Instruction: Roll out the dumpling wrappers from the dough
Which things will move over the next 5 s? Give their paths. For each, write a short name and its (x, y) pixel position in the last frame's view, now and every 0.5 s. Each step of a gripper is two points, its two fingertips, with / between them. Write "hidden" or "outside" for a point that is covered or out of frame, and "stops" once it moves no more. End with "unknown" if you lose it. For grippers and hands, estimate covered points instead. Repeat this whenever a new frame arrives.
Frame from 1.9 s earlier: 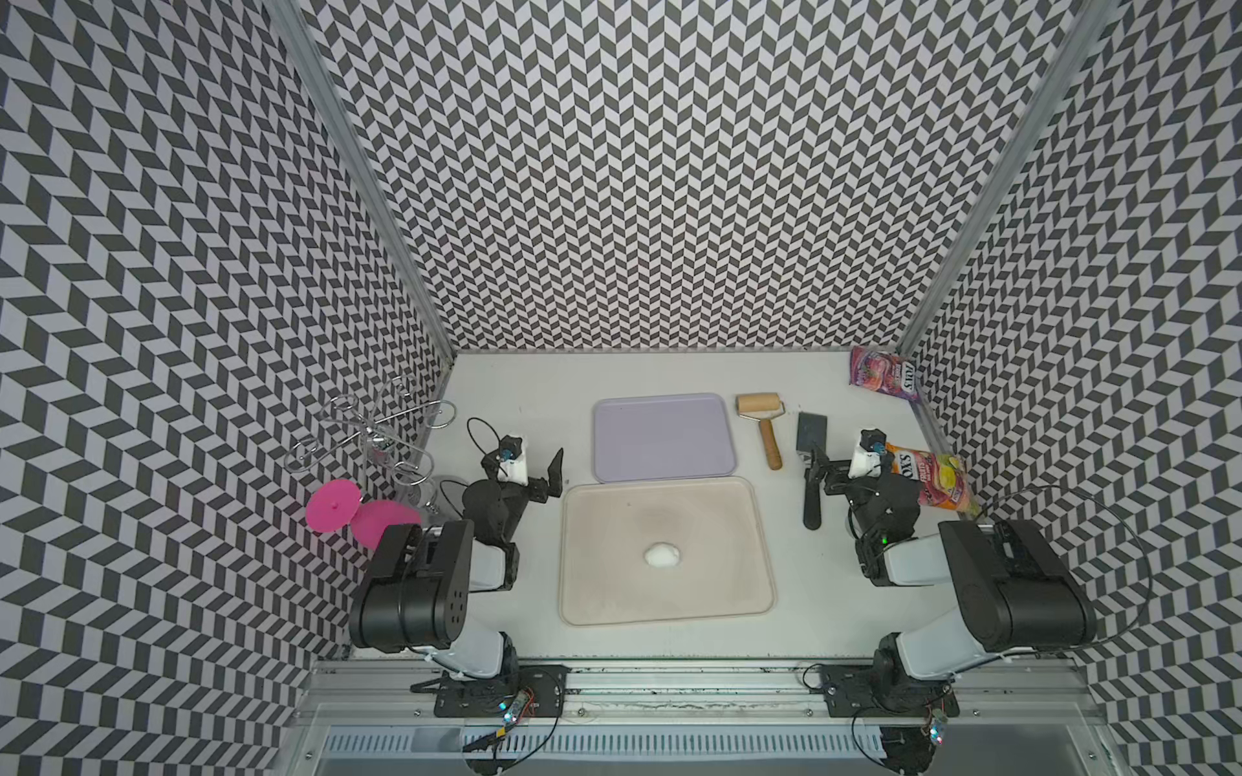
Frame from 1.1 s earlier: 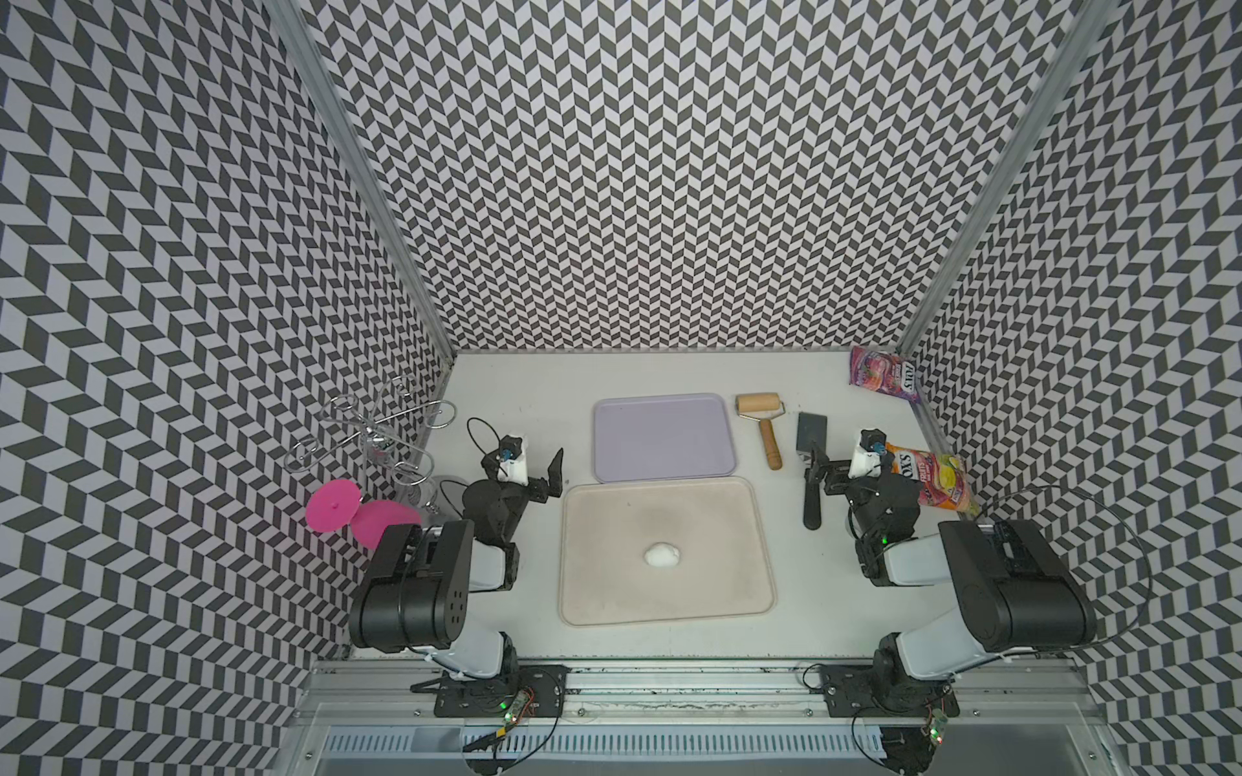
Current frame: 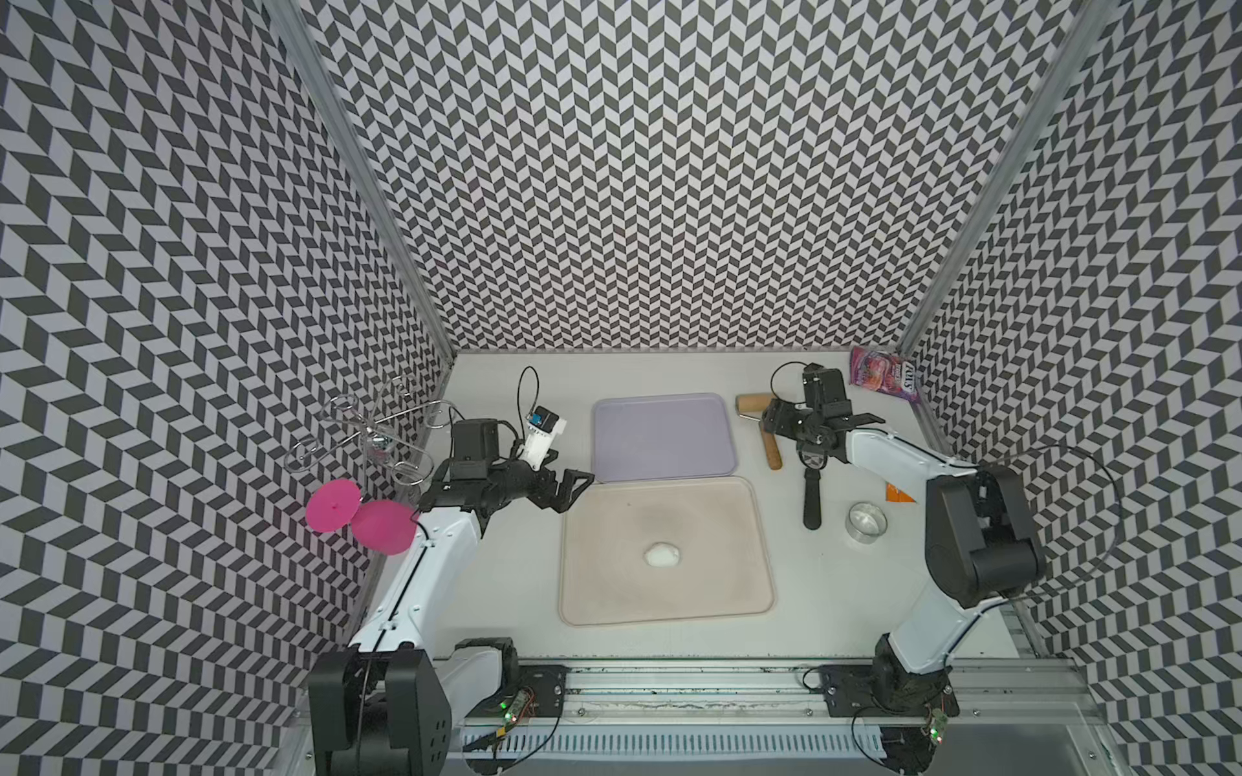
wooden dough roller: (763, 423) (763, 423) (760, 419) (731, 411) (678, 417) (649, 425) (637, 433) (639, 429) (605, 395) (589, 380) (585, 377)
robot's left gripper: (557, 453)/(592, 476) (555, 458)/(590, 478) (555, 458)/(591, 478) (561, 436)/(598, 461) (602, 432)/(627, 463) (612, 429)/(631, 454) (622, 430)/(632, 442) (627, 428)/(629, 431) (608, 411)/(609, 412) (577, 386)/(577, 386) (573, 381)/(573, 380)
robot's right gripper: (765, 413)/(796, 422) (756, 436)/(779, 440) (758, 440)/(769, 441) (734, 420)/(745, 419) (675, 447)/(686, 443) (649, 453)/(660, 448) (639, 462)/(651, 456) (637, 457)/(651, 451) (619, 456)/(671, 436) (667, 421)/(683, 428) (639, 432)/(637, 441)

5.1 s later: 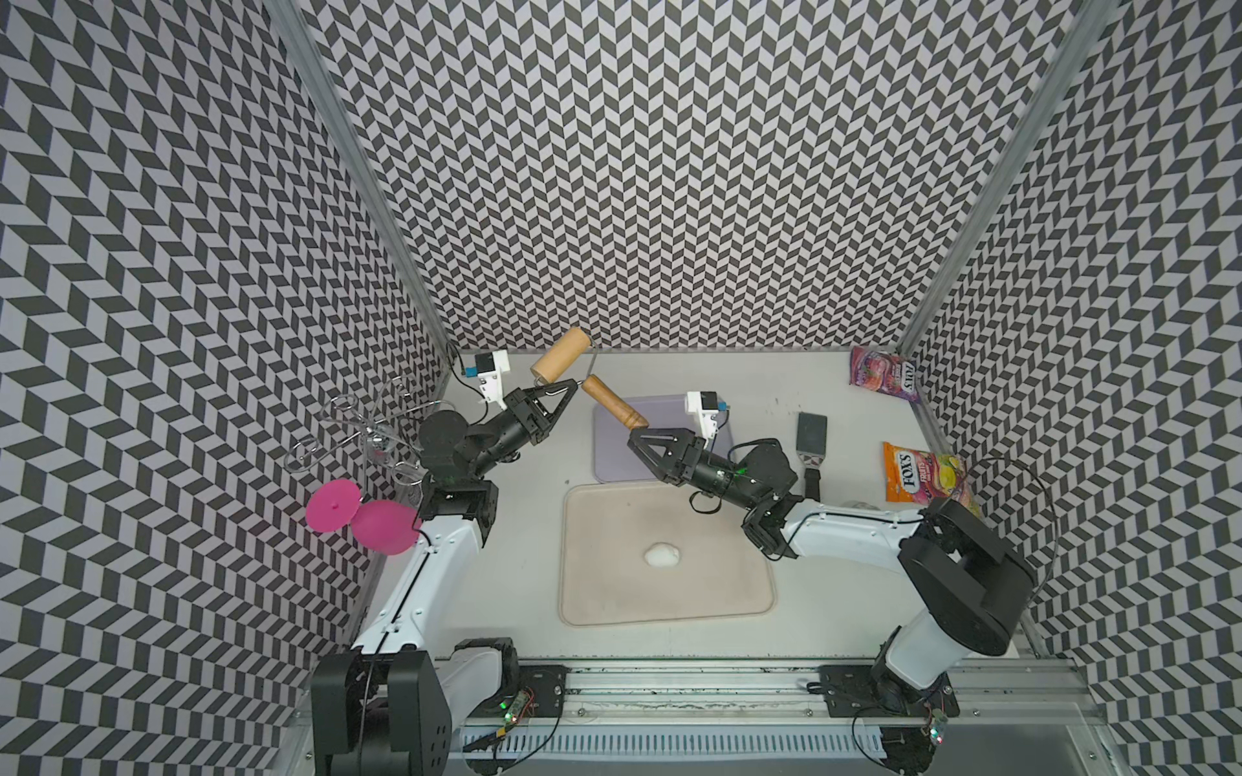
wooden dough roller: (584, 376) (584, 378) (584, 378) (584, 378) (584, 378) (585, 379) (586, 382) (586, 382) (600, 393) (634, 421) (668, 449)
robot's left gripper: (573, 381)/(573, 381) (573, 382)/(573, 381) (573, 383)/(573, 382) (573, 384)/(573, 383) (573, 384)/(573, 384) (573, 385)/(573, 384) (574, 388)/(574, 388) (576, 389)/(576, 388) (576, 389)/(576, 389) (568, 398)/(580, 385) (540, 402)/(581, 416)
robot's right gripper: (633, 430)/(631, 439) (614, 405)/(609, 413) (602, 401)/(598, 408) (601, 403)/(598, 410) (600, 404)/(598, 408) (602, 406)/(601, 409) (609, 401)/(607, 406) (610, 400)/(606, 405) (607, 404)/(605, 408) (617, 402)/(618, 407) (687, 400)/(698, 400)

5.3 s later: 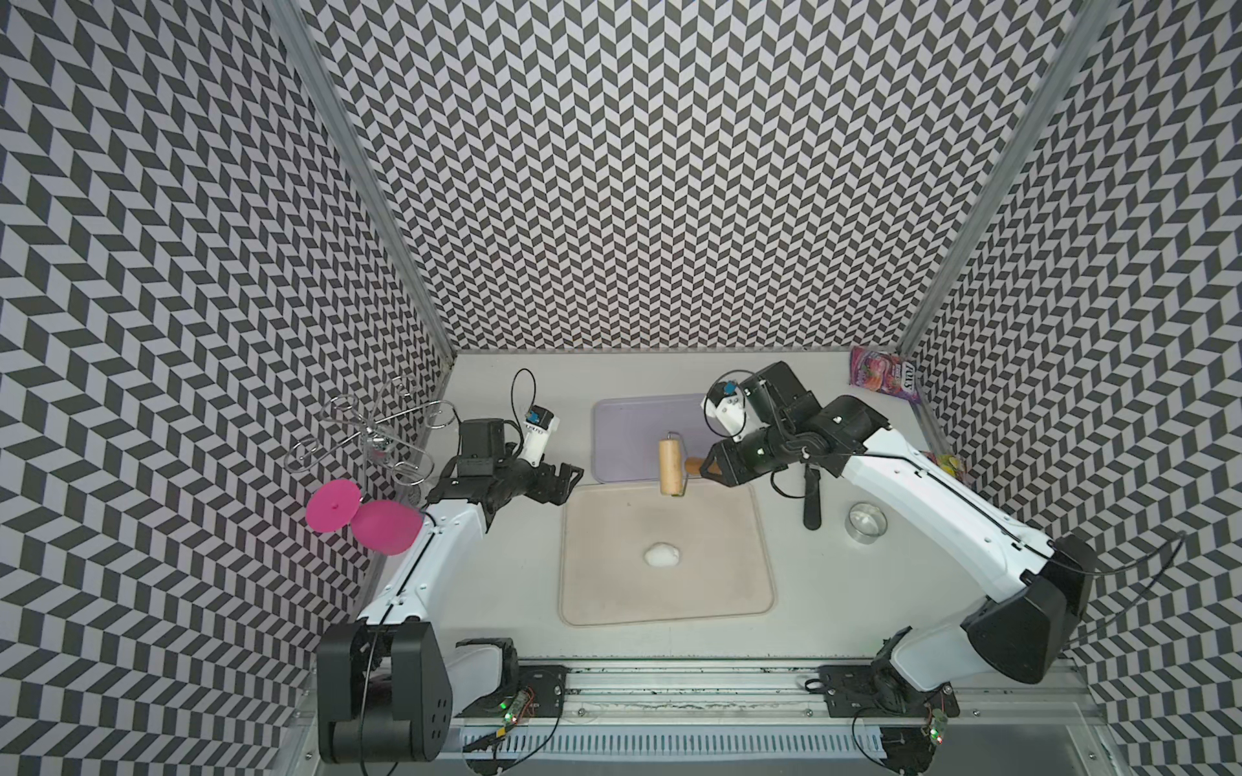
wooden dough roller: (689, 466) (667, 506) (647, 542) (643, 538) stops
robot's left gripper: (544, 456)/(581, 471) (569, 455)/(598, 484) (629, 477)/(631, 531) (656, 498)/(656, 545) (663, 512)/(664, 529) stops
robot's right gripper: (701, 472)/(713, 467) (689, 523)/(699, 516) (672, 539)/(679, 532) (665, 530)/(672, 524) (662, 522)/(669, 518) (665, 503)/(676, 496) (665, 508)/(675, 501) (662, 512)/(672, 505) (660, 515)/(671, 508) stops

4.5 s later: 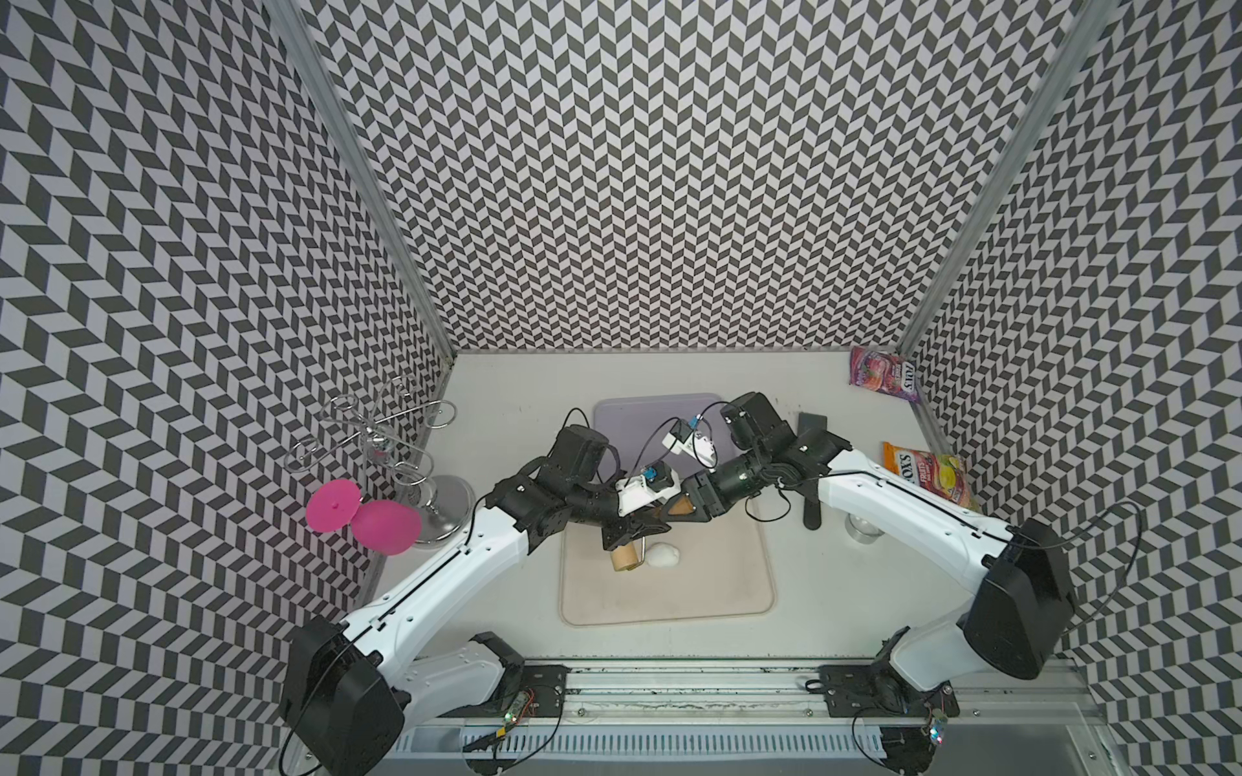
wooden dough roller: (644, 532) (643, 529) (656, 518) (680, 513) (685, 528) (689, 533) (690, 532) (698, 525) stops
white dough: (662, 555) (662, 555) (662, 555) (662, 555) (662, 555) (666, 551) (678, 541) stops
robot's left gripper: (667, 512)/(670, 527) (665, 514)/(668, 529) (652, 476)/(668, 530) (566, 455)/(599, 478) (566, 492)/(581, 500) (569, 486)/(580, 493) (575, 492)/(577, 493) stops
robot's right gripper: (660, 517)/(669, 512) (661, 520)/(666, 516) (671, 498)/(680, 494) (694, 512)/(705, 507) (696, 523)/(708, 517) (699, 528)/(710, 522) (700, 527)/(711, 521) (709, 519)/(722, 513) (703, 515)/(715, 509) stops

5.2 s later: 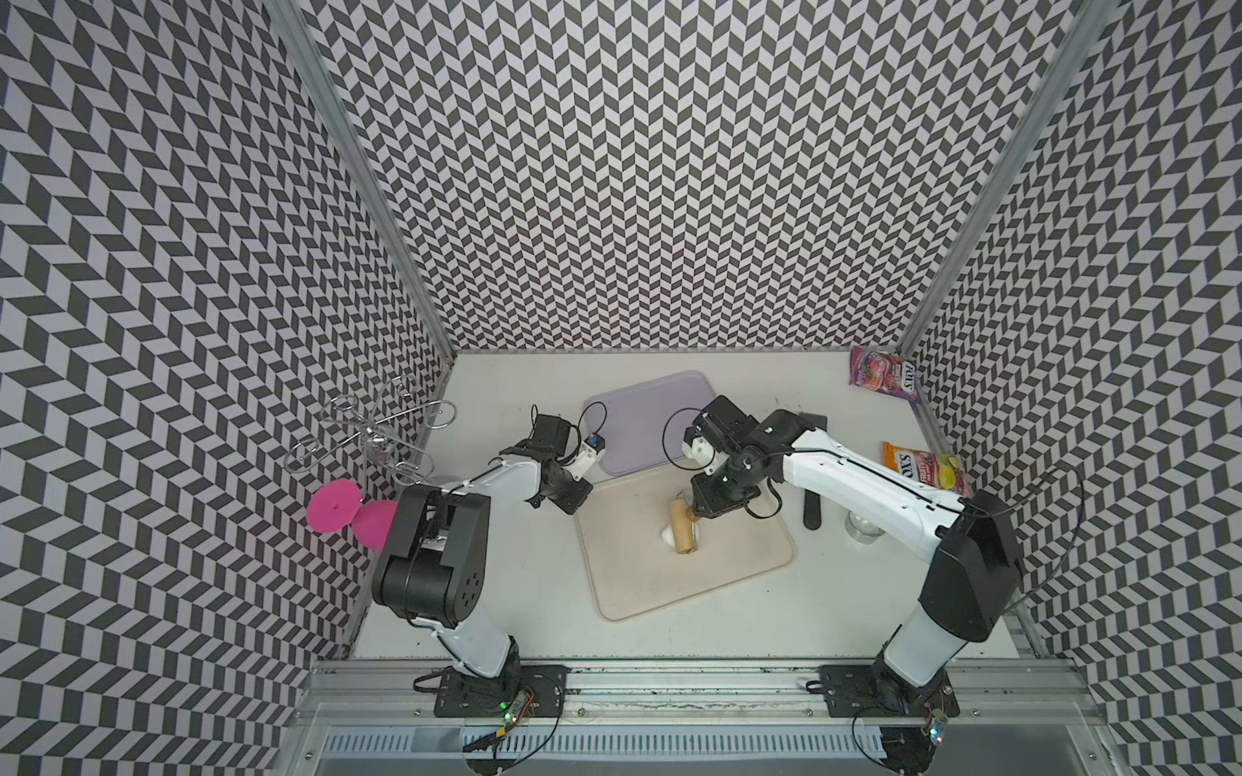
wooden dough roller: (695, 518) (693, 517) (692, 516) (690, 516) (687, 517) (683, 518) (678, 519) (673, 520) (667, 522) (661, 525) (655, 528)
white dough: (677, 535) (677, 534) (677, 533) (676, 533) (674, 533) (671, 533) (667, 534) (662, 535) (655, 537) (647, 540) (642, 544)
robot's right gripper: (699, 513)/(712, 508) (698, 510)/(710, 506) (696, 510)/(709, 506) (692, 512)/(704, 508) (690, 513)/(701, 508) (686, 514)/(697, 509) (683, 514)/(694, 510) (678, 515)/(689, 511) (673, 517)/(683, 513) (667, 519)/(677, 515) (662, 521)/(671, 518)

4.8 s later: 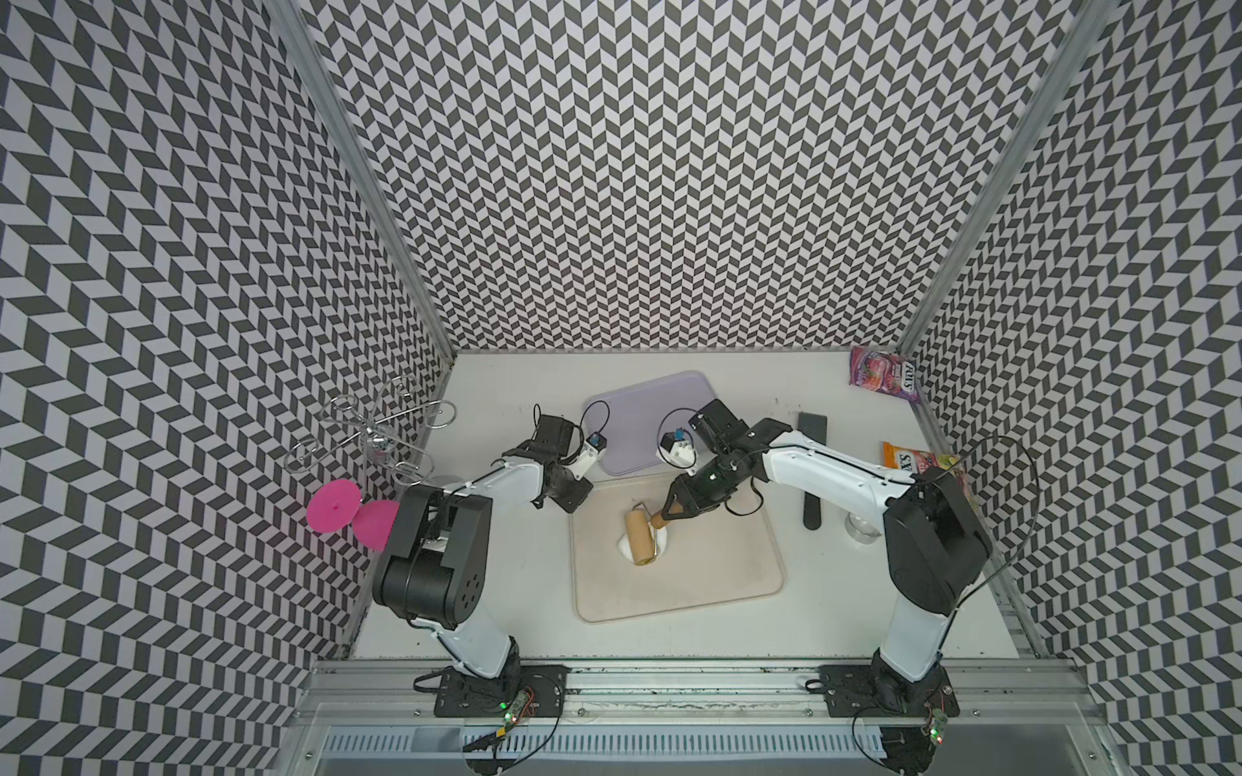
wooden dough roller: (656, 528) (653, 529) (652, 530) (661, 527) (668, 523) (674, 520) (680, 517) (689, 514) (697, 512) (704, 511) (711, 510)
white dough: (642, 543) (641, 545) (640, 545) (650, 545) (653, 545) (655, 545) (658, 544) (664, 539) stops
robot's right gripper: (663, 520)/(672, 517) (661, 521)/(670, 518) (660, 521)/(669, 519) (670, 518)/(680, 515) (685, 504)/(696, 501) (681, 509)/(692, 506) (695, 508)/(705, 506) (704, 508)/(715, 507) (714, 506)/(725, 506) (720, 507)/(730, 507) (727, 507)/(738, 508)

